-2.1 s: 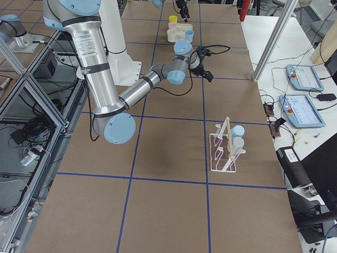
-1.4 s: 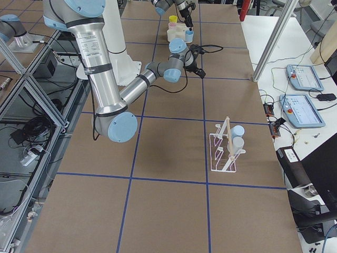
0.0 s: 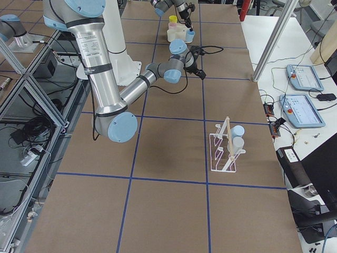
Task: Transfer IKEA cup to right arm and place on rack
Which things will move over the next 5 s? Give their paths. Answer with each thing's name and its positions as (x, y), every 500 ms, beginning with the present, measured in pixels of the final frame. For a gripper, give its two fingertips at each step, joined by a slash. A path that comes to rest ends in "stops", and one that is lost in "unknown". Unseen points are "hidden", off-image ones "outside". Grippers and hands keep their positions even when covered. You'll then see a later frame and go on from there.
light blue cup: (190, 36) (190, 33) (190, 29) (188, 25) (180, 32) (175, 37) (176, 41) (176, 44) (176, 45) (176, 45) (186, 51)
robot's left gripper: (192, 32)/(192, 33) (192, 30)/(192, 30) (192, 24)/(192, 24) (190, 22)/(190, 21) (183, 29)/(183, 29) (175, 36)/(175, 36) (176, 40)/(176, 40) (176, 42)/(176, 42) (176, 42)/(176, 42) (178, 40)/(177, 37) (183, 35)/(181, 35)
robot's right gripper: (192, 73)/(203, 79) (192, 73)/(203, 78) (187, 66)/(198, 71) (175, 56)/(187, 59) (169, 50)/(180, 54) (168, 48)/(179, 51) (167, 48)/(179, 51) (167, 47)/(179, 51) (169, 48)/(177, 50) (170, 48)/(178, 50) (179, 54)/(187, 56)

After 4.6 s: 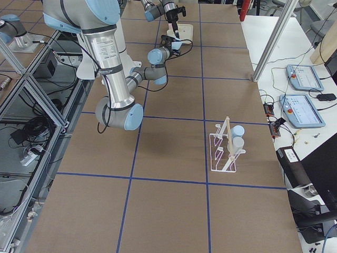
light blue cup: (176, 45) (188, 52) (200, 60) (215, 77) (231, 99) (244, 123) (253, 141) (251, 144) (249, 147) (248, 152) (248, 154)
robot's left gripper: (178, 40)/(177, 37) (184, 33)/(182, 33) (188, 20)/(184, 24) (192, 9)/(186, 14) (190, 9)/(184, 13) stops
robot's right gripper: (171, 48)/(179, 51) (181, 56)/(189, 58) (197, 67)/(205, 67) (213, 82)/(223, 78) (232, 110)/(243, 101) (246, 135)/(256, 125) (253, 148)/(262, 138) (250, 148)/(257, 138) (249, 152)/(256, 143) (249, 159)/(256, 149) (248, 159)/(255, 149)

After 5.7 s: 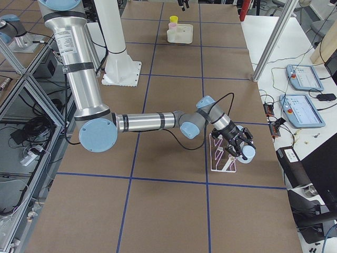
light blue cup: (246, 154) (246, 154) (245, 153) (243, 155) (241, 157) stops
robot's left gripper: (188, 10)/(184, 12) (188, 10)/(184, 12) (188, 10)/(184, 12) (188, 10)/(184, 12) (188, 10)/(184, 12) (188, 10)/(184, 12) (188, 10)/(184, 12) (187, 11)/(183, 14) (184, 12)/(180, 16) (181, 17)/(177, 21) (179, 21)/(174, 24)
robot's right gripper: (246, 160)/(254, 150) (245, 159)/(253, 150) (245, 158)/(252, 149) (245, 159)/(253, 149) (243, 159)/(253, 146) (244, 149)/(254, 136) (231, 134)/(245, 122) (209, 118)/(224, 115) (192, 103)/(206, 106) (185, 89)/(197, 94) (183, 84)/(195, 90)

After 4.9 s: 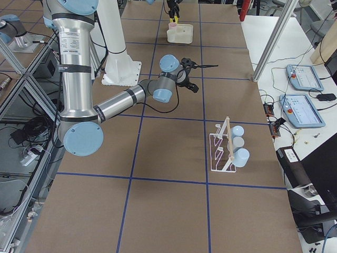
pink cup: (173, 27) (173, 27) (173, 27) (172, 27) (174, 23) (177, 18) (181, 13) (177, 21) (175, 28) (175, 32) (174, 35)
robot's left gripper: (179, 20)/(175, 24) (177, 24)/(174, 26) (176, 26)/(174, 27) (175, 26)/(175, 26) (180, 17)/(179, 17) (182, 10)/(181, 10) (182, 10)/(182, 10) (177, 20)/(177, 20) (176, 28)/(176, 27) (176, 30)/(176, 30) (174, 33)/(174, 33)
robot's right gripper: (183, 85)/(195, 91) (182, 82)/(194, 89) (182, 82)/(194, 89) (182, 82)/(193, 88) (181, 78)/(193, 83) (175, 65)/(188, 69) (172, 52)/(184, 56) (171, 47)/(183, 50) (170, 45)/(181, 48) (167, 42)/(178, 45) (166, 41)/(178, 44)

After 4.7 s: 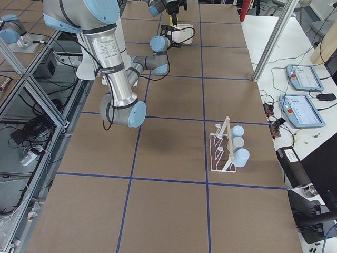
pink cup: (175, 33) (173, 35) (173, 36) (172, 36) (172, 37) (172, 37) (172, 37) (172, 38) (176, 41) (185, 52) (197, 64)
robot's left gripper: (175, 31)/(175, 31) (173, 34)/(173, 34) (173, 34)/(173, 34) (173, 35)/(173, 34) (172, 35)/(172, 35) (172, 37)/(171, 36) (171, 36)/(171, 36) (172, 36)/(171, 34) (177, 32)/(175, 28) (183, 19)/(179, 19) (186, 4)/(181, 7)
robot's right gripper: (166, 42)/(178, 44) (166, 41)/(178, 44) (166, 41)/(178, 44) (167, 42)/(178, 44) (167, 42)/(178, 44) (167, 42)/(178, 44) (168, 43)/(177, 45) (168, 44)/(177, 46) (170, 46)/(179, 48) (182, 58)/(190, 60) (193, 70)/(202, 70)

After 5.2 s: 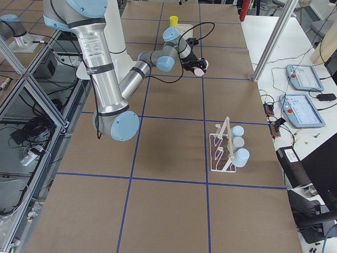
pink cup: (201, 68) (209, 94) (216, 118) (220, 133) (222, 141) (222, 144) (221, 147) (221, 149) (221, 149) (220, 151) (218, 153)
robot's right gripper: (197, 75)/(207, 74) (209, 102)/(221, 96) (212, 123)/(224, 116) (218, 140)/(230, 132) (221, 146)/(232, 138) (220, 151)/(230, 143) (220, 152)/(231, 144) (220, 154)/(230, 146) (220, 154)/(230, 146) (220, 153)/(232, 144) (222, 142)/(236, 131)

